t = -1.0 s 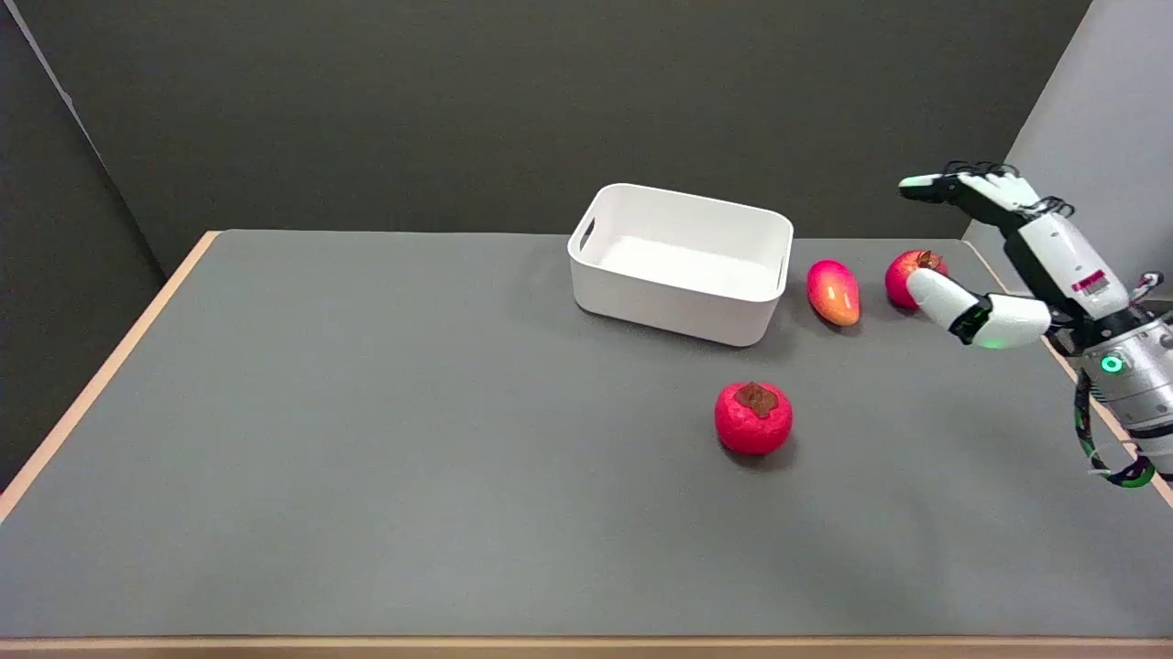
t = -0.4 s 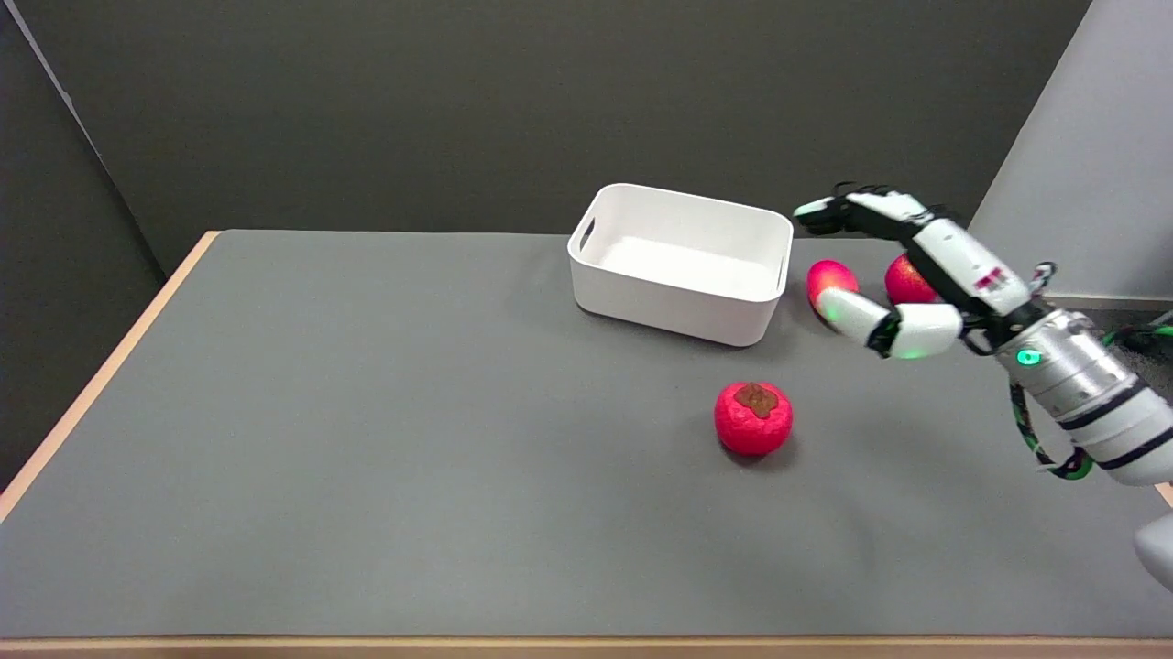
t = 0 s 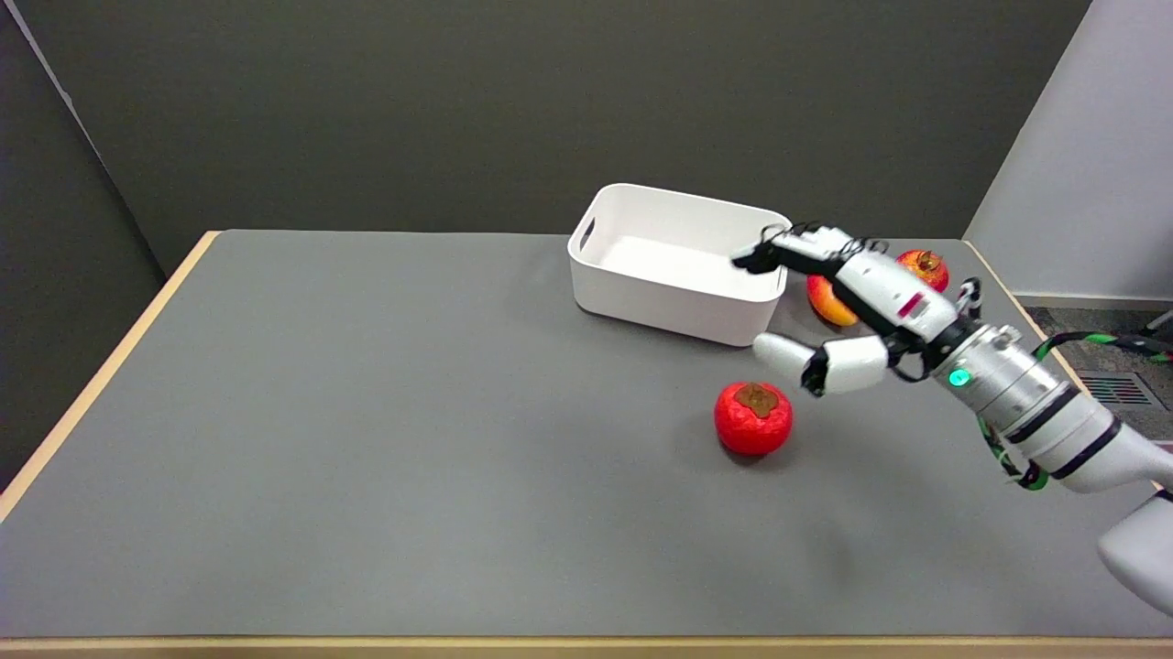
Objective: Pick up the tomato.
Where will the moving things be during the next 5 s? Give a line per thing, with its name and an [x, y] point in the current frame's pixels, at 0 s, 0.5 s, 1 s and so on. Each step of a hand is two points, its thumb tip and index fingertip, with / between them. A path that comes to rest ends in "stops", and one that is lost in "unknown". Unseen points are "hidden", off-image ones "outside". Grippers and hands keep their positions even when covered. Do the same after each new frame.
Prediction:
red tomato: [753, 417] [753, 417] [753, 417] [753, 417] [753, 417] [753, 417] [753, 417] [753, 420] [751, 425] [756, 401] [759, 386]
white five-fingered robot hand: [757, 342]/[735, 262] [725, 408]/[700, 315] [718, 426]/[693, 331] [722, 434]/[700, 344] [728, 449]/[707, 361] [726, 449]/[707, 366] [734, 455]/[709, 375] [735, 465]/[713, 384] [731, 478]/[718, 392] [732, 453]/[726, 367] [733, 438]/[731, 351]

